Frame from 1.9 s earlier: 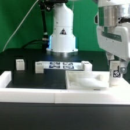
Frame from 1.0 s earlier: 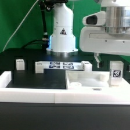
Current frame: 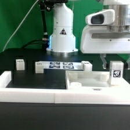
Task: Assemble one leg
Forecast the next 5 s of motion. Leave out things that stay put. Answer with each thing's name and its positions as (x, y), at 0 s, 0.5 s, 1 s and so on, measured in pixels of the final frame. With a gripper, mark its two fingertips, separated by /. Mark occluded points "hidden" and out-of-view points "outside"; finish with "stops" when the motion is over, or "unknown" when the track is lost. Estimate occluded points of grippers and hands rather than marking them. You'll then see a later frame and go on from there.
gripper: (109, 69)/(124, 69) (111, 69)/(122, 69) (114, 69)/(122, 71) (116, 69)/(120, 72) (115, 68)/(122, 73) (109, 66)/(127, 71) (107, 68)/outside (105, 69)/outside (110, 70)/(124, 71) (112, 69)/(122, 71) (113, 70)/(121, 73)

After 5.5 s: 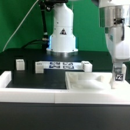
white table leg with tags: (119, 76) (118, 76) (118, 76) (118, 76) (118, 76) (117, 76) (116, 76) (116, 77) (118, 77) stops
gripper: (116, 70)/(118, 73) (116, 69)/(119, 74) (112, 70)/(127, 75) (111, 70)/outside (106, 71)/outside (113, 71)/(124, 72) (111, 71)/(121, 73) (112, 71)/(119, 74) (118, 70)/(120, 73) (119, 70)/(118, 73) (118, 68)/(118, 76)

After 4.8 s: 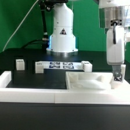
gripper: (119, 69)/(117, 76) (116, 67)/(123, 74) (110, 68)/(129, 74) (110, 65)/outside (107, 69)/outside (114, 70)/(125, 71) (113, 70)/(125, 71) (112, 69)/(120, 71) (113, 68)/(117, 71) (114, 68)/(115, 70) (114, 67)/(114, 72)

